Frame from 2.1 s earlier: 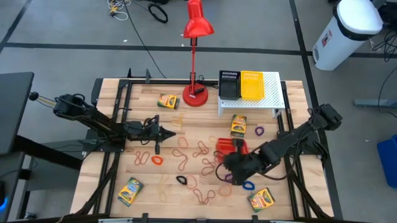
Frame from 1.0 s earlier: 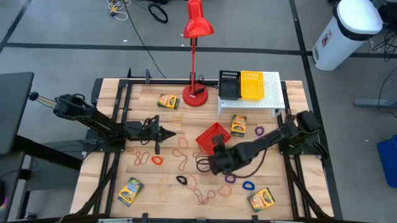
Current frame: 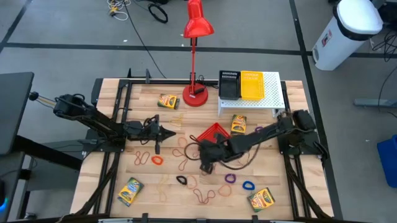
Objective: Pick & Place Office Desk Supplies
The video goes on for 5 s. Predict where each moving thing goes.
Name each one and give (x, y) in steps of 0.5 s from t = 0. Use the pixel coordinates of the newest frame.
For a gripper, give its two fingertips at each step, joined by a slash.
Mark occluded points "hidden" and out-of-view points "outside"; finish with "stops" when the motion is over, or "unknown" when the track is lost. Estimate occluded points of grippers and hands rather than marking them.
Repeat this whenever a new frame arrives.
red plastic basket: (213, 139) (213, 139) (212, 139) (207, 141) (232, 128) (267, 88) (285, 87) (282, 93) (279, 91) (280, 87) (279, 85)
robot's right gripper: (204, 152)/(204, 151) (202, 150)/(204, 145) (203, 151)/(204, 147) (206, 158)/(206, 157) (234, 142)/(234, 141) (265, 106)/(265, 105) (281, 104)/(281, 104) (280, 109)/(280, 108) (276, 107)/(276, 107) (277, 102)/(277, 101) (276, 100)/(276, 99)

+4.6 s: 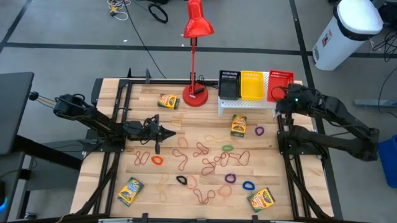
robot's right gripper: (277, 102)/(277, 102) (276, 99)/(277, 99) (276, 99)/(276, 99) (275, 100)/(276, 98) (275, 99)/(276, 95) (277, 90)/(279, 87) (297, 87)/(297, 87) (294, 85)/(294, 85) (290, 83)/(290, 83) stops

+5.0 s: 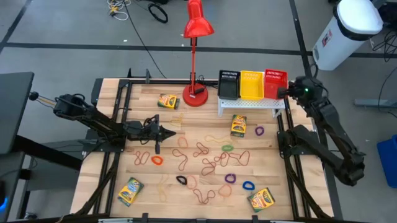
robot's left gripper: (176, 133)/(176, 134) (176, 132)/(176, 132) (176, 132)/(176, 133) (176, 132)/(176, 133) (176, 132)/(176, 133) (176, 132)/(176, 133) (177, 131)/(177, 132) (185, 134)/(185, 135) (183, 138)/(183, 140) (177, 147)/(177, 153) (185, 145)/(185, 152)
robot's right gripper: (288, 82)/(288, 82) (270, 91)/(270, 91) (268, 84)/(268, 84) (268, 89)/(268, 89) (269, 92)/(269, 92) (270, 95)/(270, 95) (272, 85)/(272, 85) (244, 102)/(244, 102) (231, 135)/(231, 135) (225, 147)/(226, 146) (225, 147)/(225, 147)

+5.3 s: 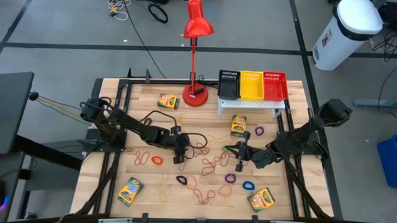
thin orange rubber band: hidden hidden (199, 146) (199, 146) (199, 146) (199, 146) (223, 126) (249, 94) hidden hidden (251, 89)
robot's left gripper: (187, 144)/(188, 150) (185, 150)/(185, 150) (197, 148)/(197, 148) (198, 149)/(198, 149) (198, 149)/(198, 149) (197, 147)/(197, 150) (189, 138)/(189, 148) (182, 130)/(182, 135) stops
robot's right gripper: (225, 147)/(225, 147) (225, 147)/(225, 147) (222, 144)/(223, 143) (207, 151)/(209, 144) (198, 147)/(200, 142) (201, 143)/(201, 143) (216, 131)/(216, 131) (257, 84)/(257, 84) (267, 67)/(267, 67) (264, 63)/(264, 63) (252, 67)/(252, 67)

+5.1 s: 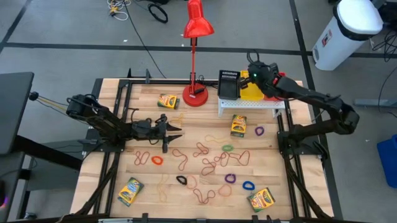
robot's right gripper: (252, 71)/(252, 71) (250, 78)/(251, 77) (249, 78)/(255, 75) (250, 82)/(251, 82) (249, 85)/(253, 83) (249, 85)/(257, 84) (250, 84)/(259, 84) (247, 84)/(258, 83) (249, 95)/(258, 89) (239, 127)/(239, 126) (235, 164)/(235, 164)

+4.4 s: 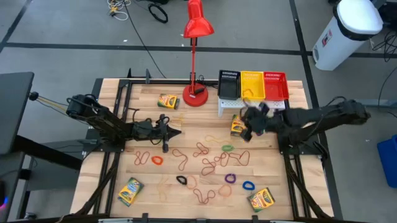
robot's right gripper: (240, 119)/(241, 118) (237, 157)/(237, 157) (229, 179)/(228, 172) (229, 178)/(228, 172) (227, 174)/(226, 173) (240, 129)/(240, 129) (276, 80)/(276, 80) (276, 77)/(276, 77) (274, 82)/(280, 79) (270, 83)/(271, 82) (235, 114)/(235, 113)

